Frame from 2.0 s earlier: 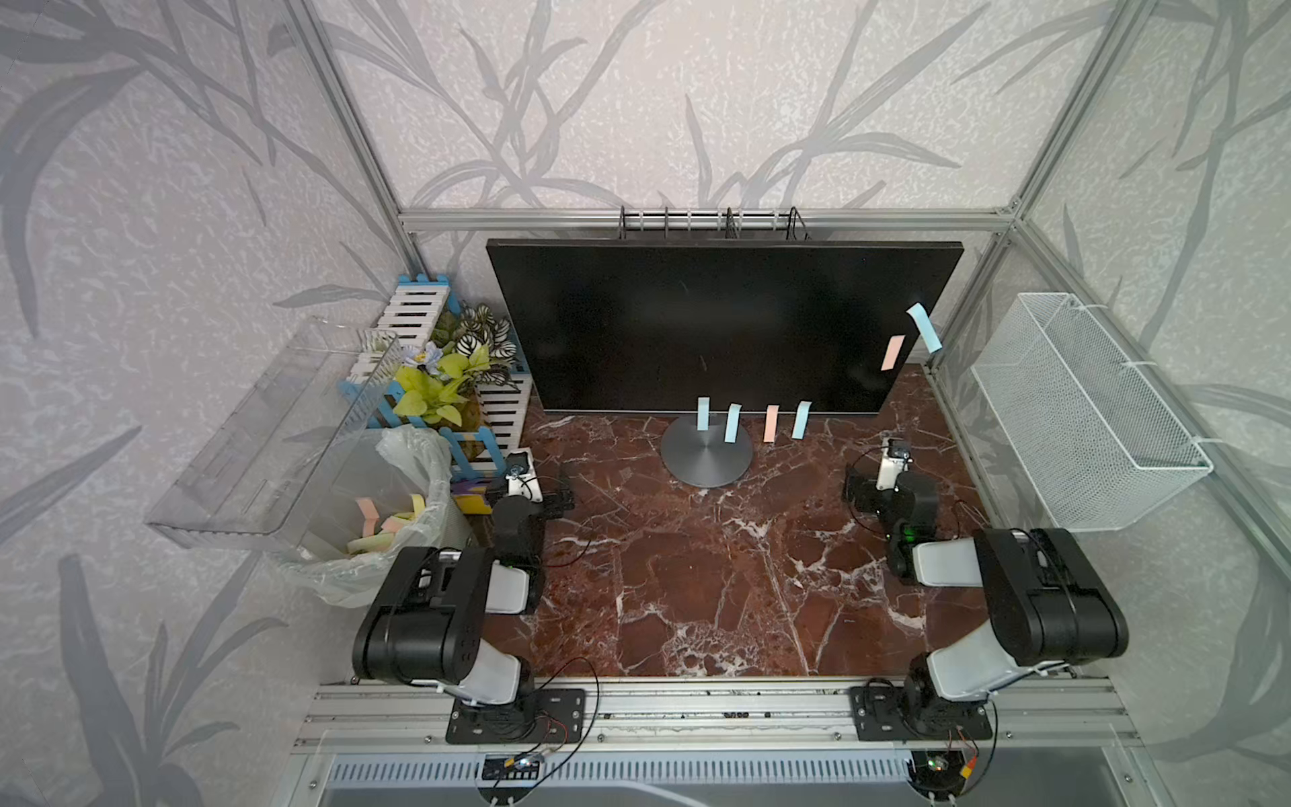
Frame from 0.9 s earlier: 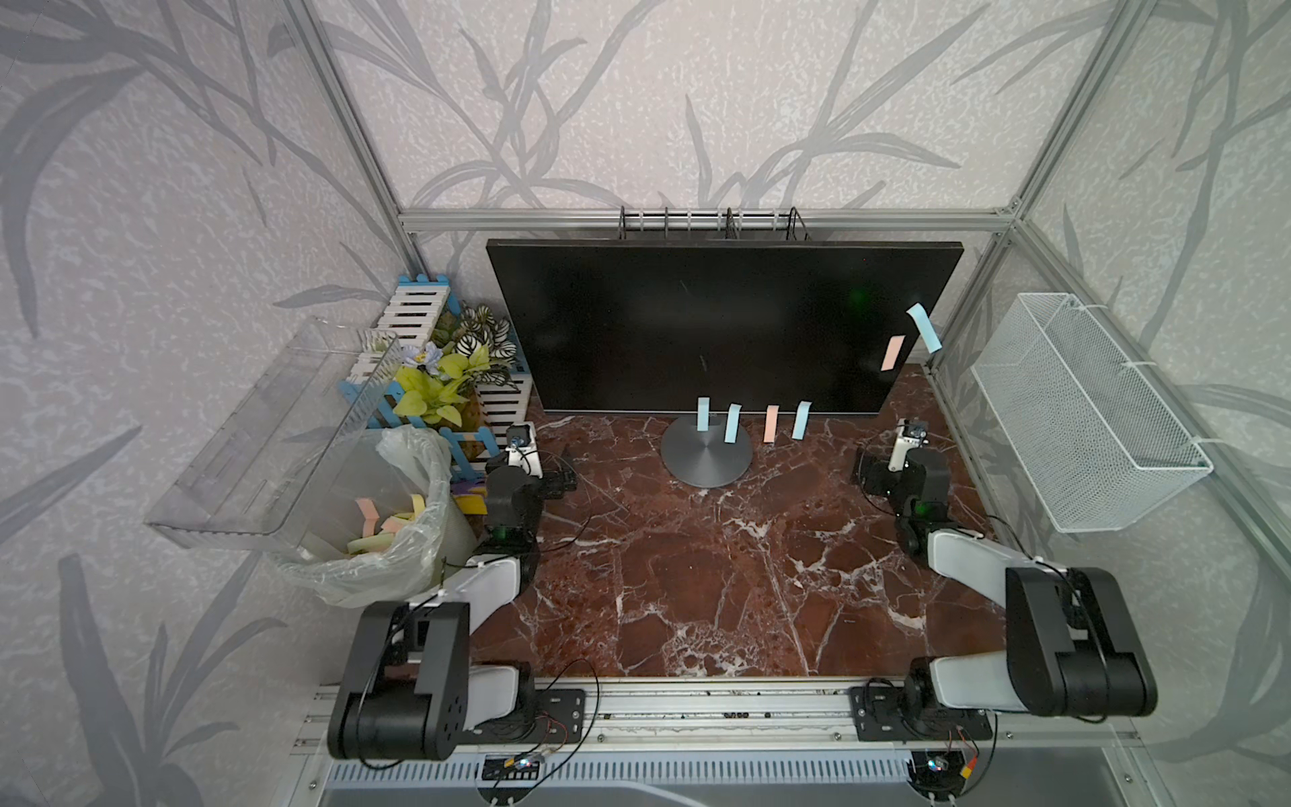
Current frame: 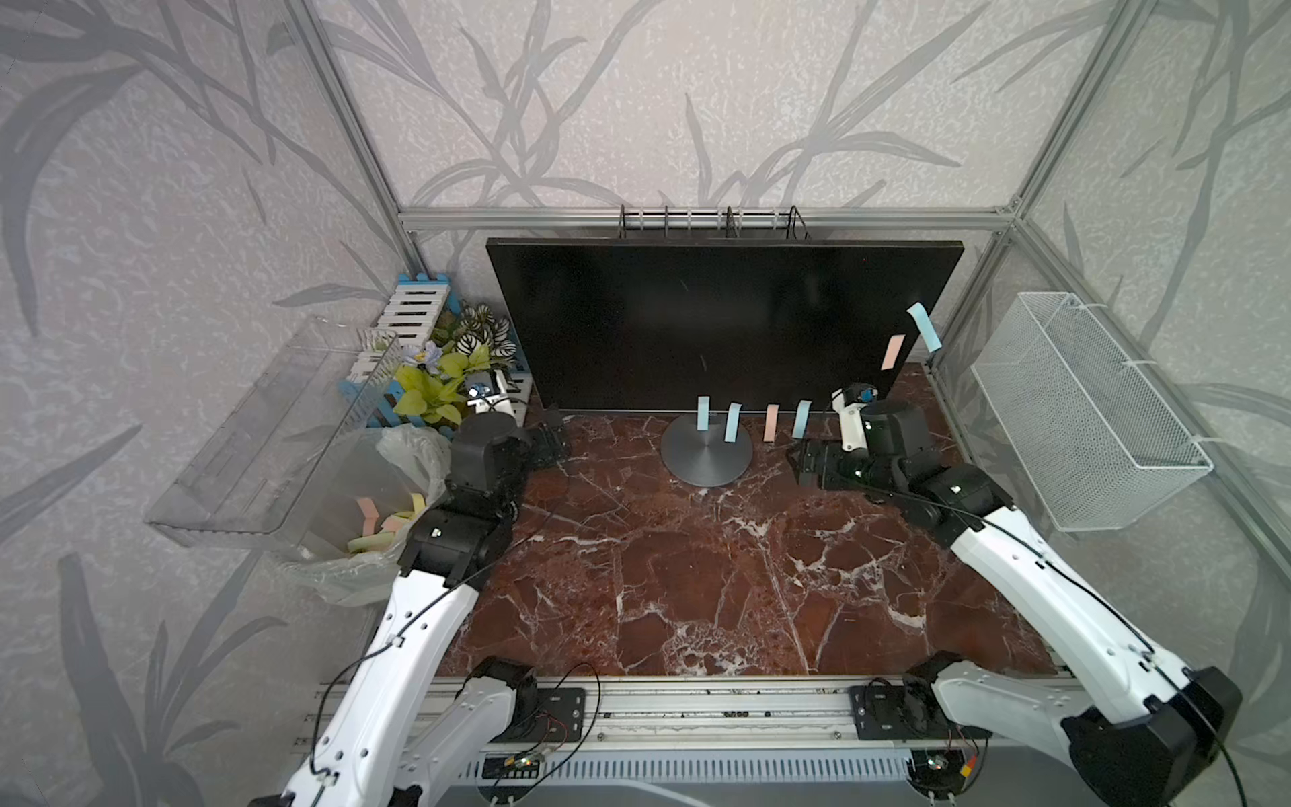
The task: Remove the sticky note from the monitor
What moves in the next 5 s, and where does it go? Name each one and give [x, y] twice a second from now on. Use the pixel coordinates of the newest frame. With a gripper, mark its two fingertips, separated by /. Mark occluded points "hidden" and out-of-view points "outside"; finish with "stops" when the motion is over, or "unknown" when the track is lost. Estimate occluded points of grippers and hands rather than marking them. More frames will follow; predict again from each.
trash bin with plastic liner: [379, 523] [379, 523] [379, 523] [378, 523] [368, 528] [389, 523] [438, 515] [506, 496] [554, 487] [573, 498] [579, 498]
robot's left gripper: [492, 423]/[556, 409] [454, 420]/[524, 406] [400, 471]/[471, 447] [405, 485]/[460, 463] [426, 478]/[462, 465] [454, 473]/[489, 460] [515, 476]/[549, 464] [603, 479]/[614, 476] [643, 466]/[649, 465] [654, 474]/[661, 473] [636, 480]/[691, 469]
robot's right gripper: [787, 454]/[835, 456] [736, 461]/[782, 456] [738, 466]/[785, 456] [745, 468]/[793, 455] [749, 468]/[798, 456] [749, 458]/[798, 446] [748, 456]/[798, 444] [773, 440]/[823, 440] [780, 444]/[830, 446] [780, 448]/[829, 453] [776, 446]/[823, 454]

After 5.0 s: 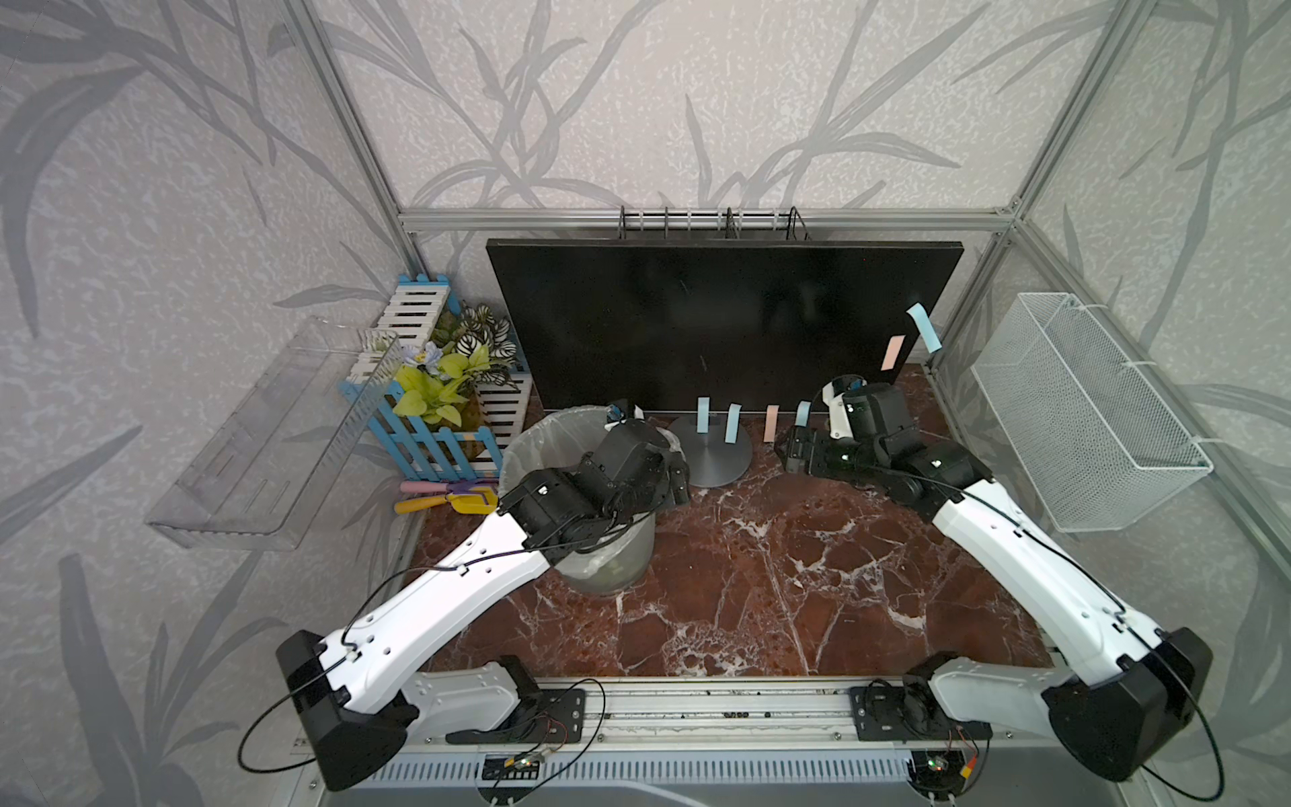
blue sticky note: [801, 420] [801, 420] [801, 420] [801, 420] [801, 420] [801, 419] [801, 416] [811, 428] [780, 424] [683, 435] [612, 452]
robot's left gripper: [638, 480]/[688, 470] [626, 450]/[687, 441] [682, 400]/[740, 404] [723, 418]/[773, 430] [727, 412]/[776, 423] [727, 412]/[775, 423] [727, 412]/[775, 422] [717, 414]/[766, 424] [657, 403]/[708, 401] [580, 388]/[632, 372] [530, 386]/[580, 360]
robot's right gripper: [776, 446]/[823, 455] [798, 447]/[839, 465] [830, 458]/[858, 485] [814, 446]/[831, 467] [800, 431]/[807, 446] [799, 423]/[802, 435] [796, 428]/[796, 429] [801, 441]/[801, 442] [773, 444]/[773, 444] [675, 459]/[676, 459] [616, 467]/[617, 467]

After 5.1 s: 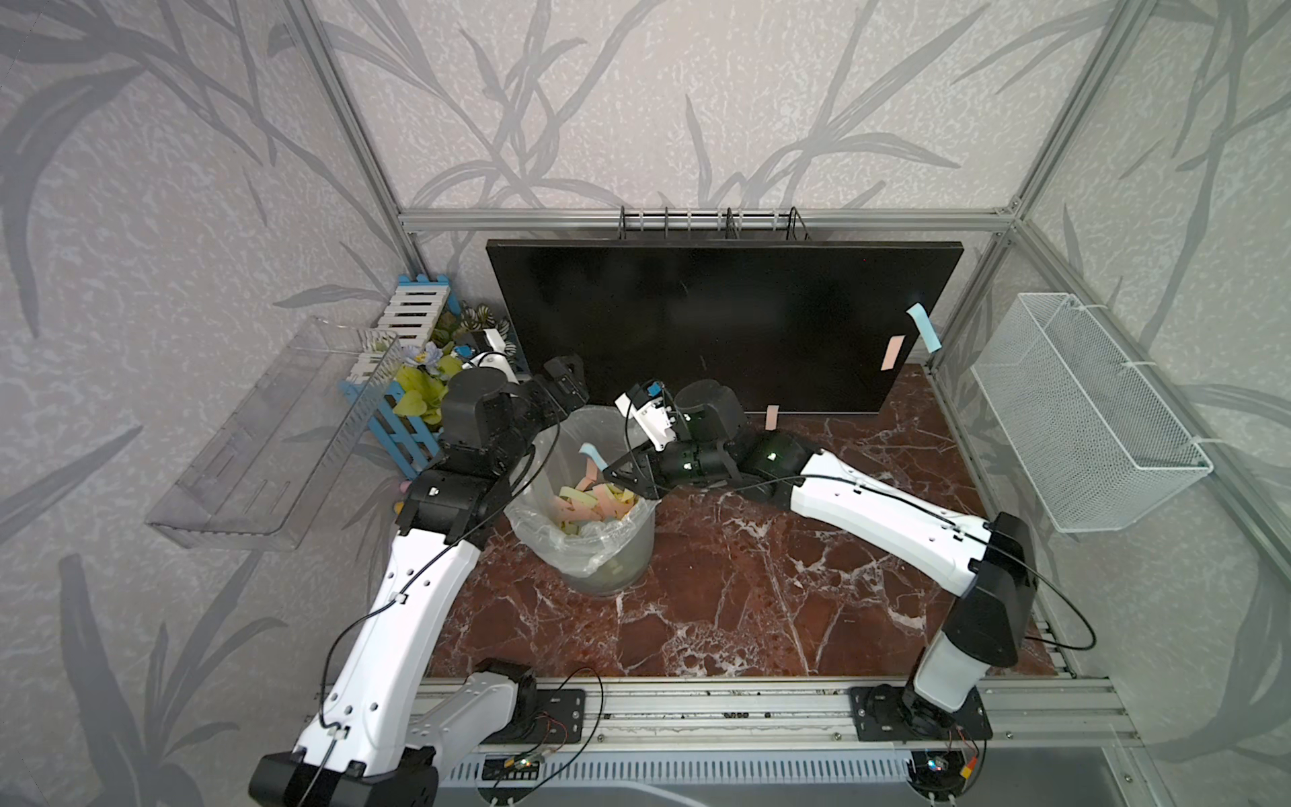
pink sticky note: [771, 424] [771, 424] hidden [771, 424] [771, 424] [771, 424] [771, 424] [772, 424] [775, 426] [779, 428] [737, 422]
robot's left gripper: [530, 386]/[579, 360] [540, 386]/[587, 362] [577, 389]/[615, 369] [658, 401]/[695, 393] [692, 413]/[731, 408] [698, 413]/[737, 409] [700, 411]/[740, 408] [700, 412]/[740, 410] [699, 412]/[739, 410] [687, 409]/[730, 409] [651, 401]/[699, 398]
robot's right gripper: [604, 476]/[610, 471] [594, 479]/[616, 465] [679, 432]/[705, 423] [762, 444]/[789, 448] [776, 459]/[800, 469] [767, 449]/[789, 458] [758, 433]/[775, 443] [762, 429]/[770, 434] [765, 433]/[766, 433] [770, 442]/[770, 442] [742, 432]/[742, 432]

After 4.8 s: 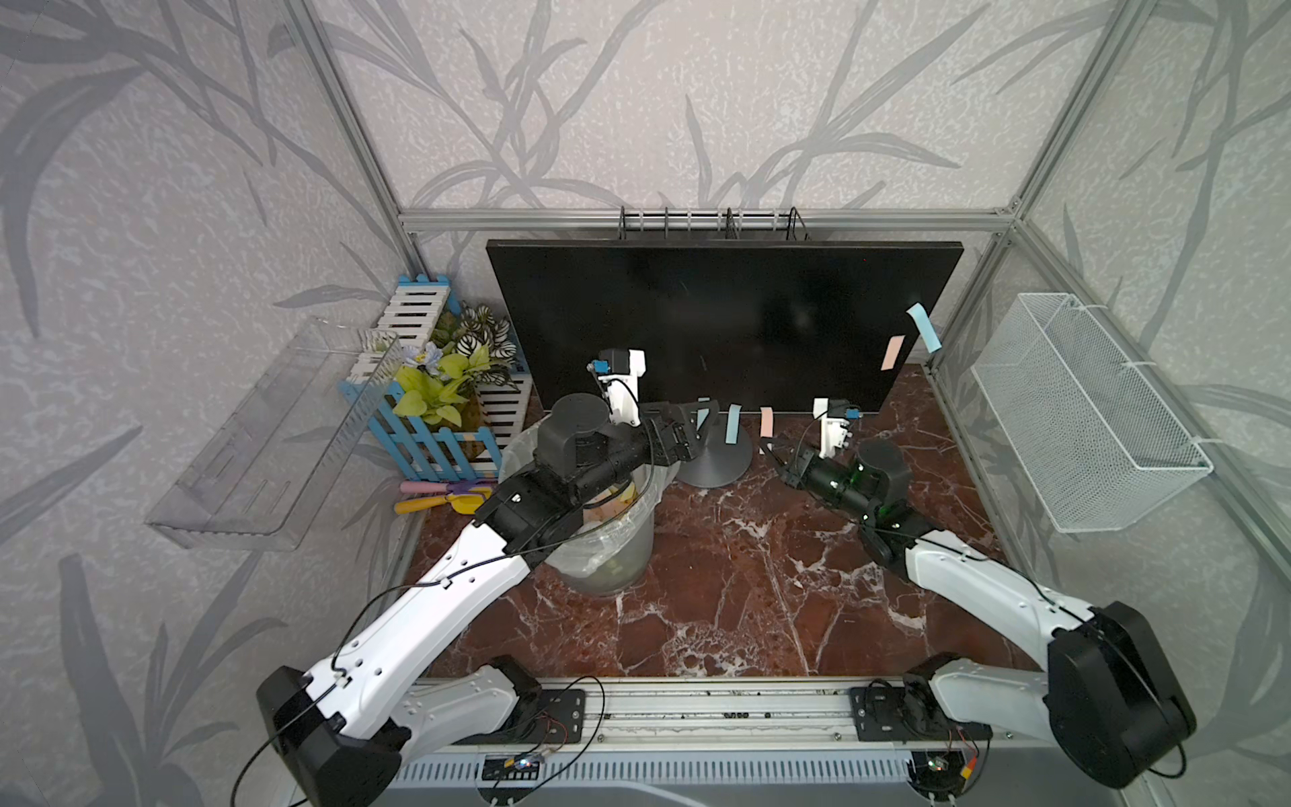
pink sticky note: [767, 424] [692, 419] [627, 430] [601, 450] [601, 438] [607, 439] [614, 441] [617, 441] [619, 435] [619, 441] [621, 430]
robot's left gripper: [669, 406]/[715, 406] [608, 397]/[657, 385] [567, 393]/[612, 370] [548, 385]/[591, 359] [545, 384]/[588, 357] [554, 413]/[596, 386] [571, 449]/[609, 420] [567, 464]/[607, 435] [553, 455]/[596, 426] [563, 436]/[604, 407] [564, 467]/[607, 439]
robot's right gripper: [760, 441]/[760, 441] [695, 430]/[696, 429] [630, 453]/[631, 452] [596, 474]/[608, 465] [587, 472]/[609, 454] [595, 477]/[622, 449] [591, 486]/[617, 453] [593, 477]/[621, 442] [599, 474]/[628, 440] [596, 483]/[623, 448] [591, 462]/[620, 426]

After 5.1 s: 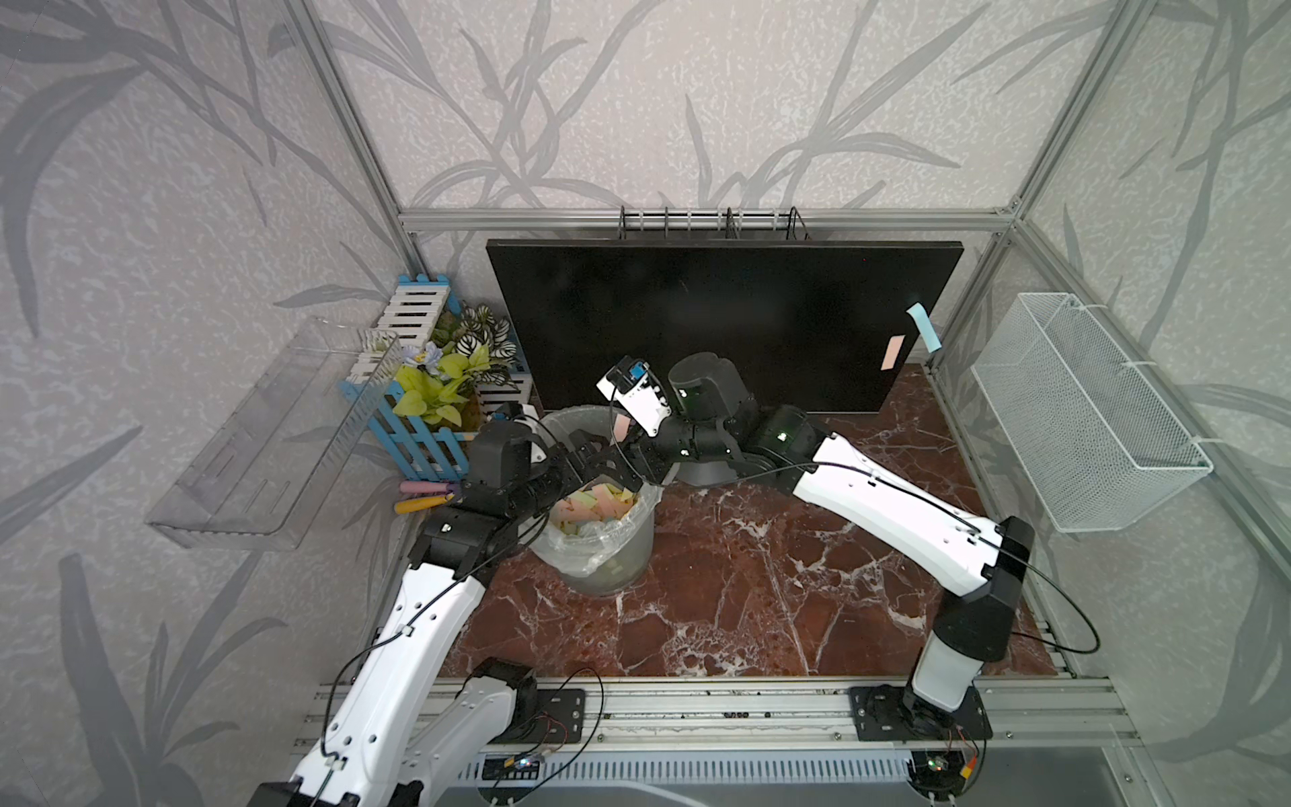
pink sticky note: [621, 428] [638, 436] [652, 446] [652, 447] [655, 445] [641, 462] hidden hidden hidden hidden hidden
robot's left gripper: [564, 470]/[606, 442] [542, 449]/[591, 424] [569, 421]/[616, 416] [576, 426]/[624, 421] [576, 424]/[623, 418] [573, 423]/[619, 417] [542, 419]/[591, 405] [561, 416]/[607, 404] [608, 415]/[648, 407] [659, 423]/[700, 420] [661, 415]/[702, 413]
robot's right gripper: [591, 460]/[620, 425] [614, 470]/[641, 441] [635, 430]/[653, 417] [670, 419]/[690, 412] [680, 421]/[703, 422] [621, 433]/[645, 427] [604, 454]/[628, 445] [693, 424]/[718, 421] [746, 452]/[772, 458] [740, 439]/[758, 446] [726, 438]/[736, 445]

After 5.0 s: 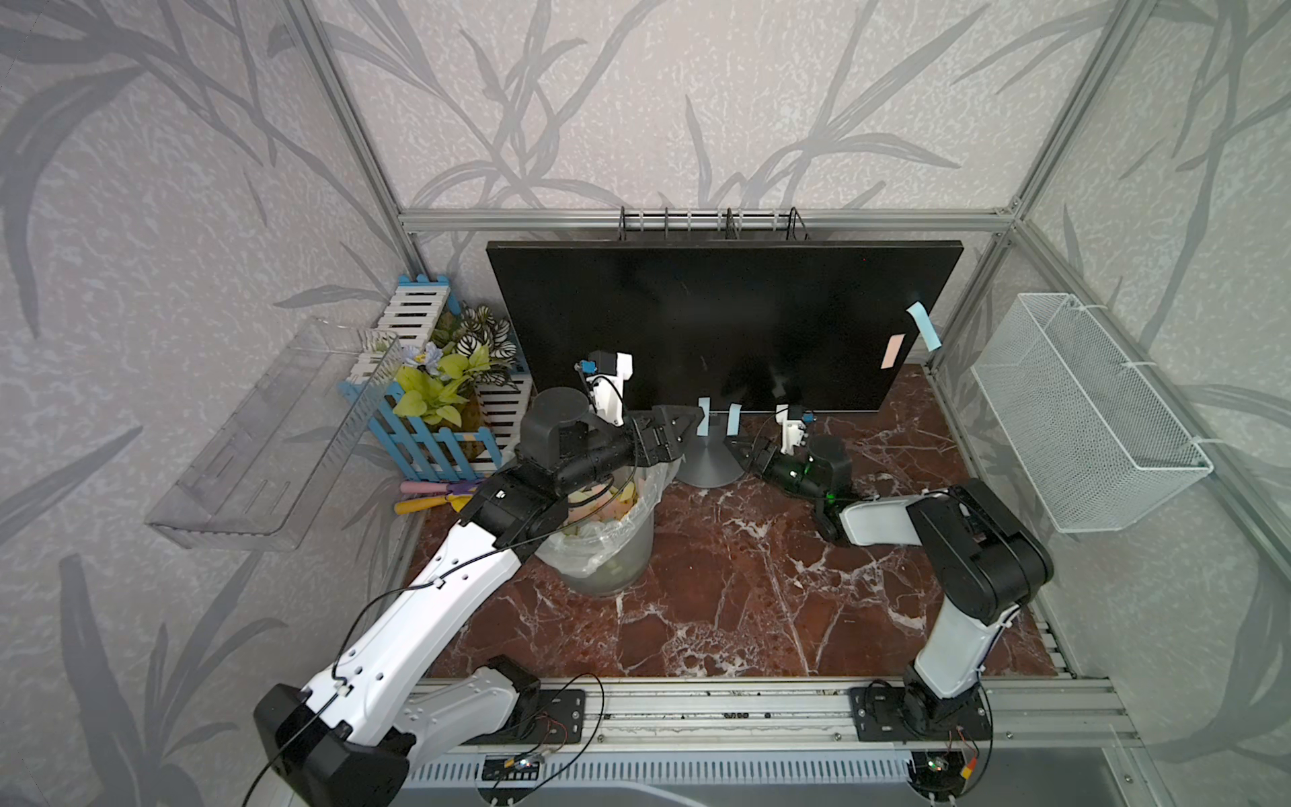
blue sticky note: [732, 422] [732, 420] [736, 422] [739, 423] [714, 434] [654, 407] [573, 460] hidden hidden hidden hidden
robot's left gripper: [661, 415]/[702, 413] [661, 415]/[702, 413] [660, 415]/[702, 412] [656, 412]/[698, 409] [638, 408]/[682, 403] [542, 391]/[590, 367] [509, 379]/[556, 349] [515, 379]/[560, 350] [536, 379]/[580, 356] [579, 381]/[619, 365] [640, 398]/[681, 389]
robot's right gripper: [726, 438]/[736, 445] [728, 436]/[732, 440] [737, 438]/[737, 438] [744, 437]/[744, 438] [715, 456]/[715, 456] [661, 428]/[662, 428] [584, 483]/[592, 477] [576, 486]/[597, 467] [631, 442]/[653, 429] [700, 438]/[722, 437] [712, 440]/[728, 445]

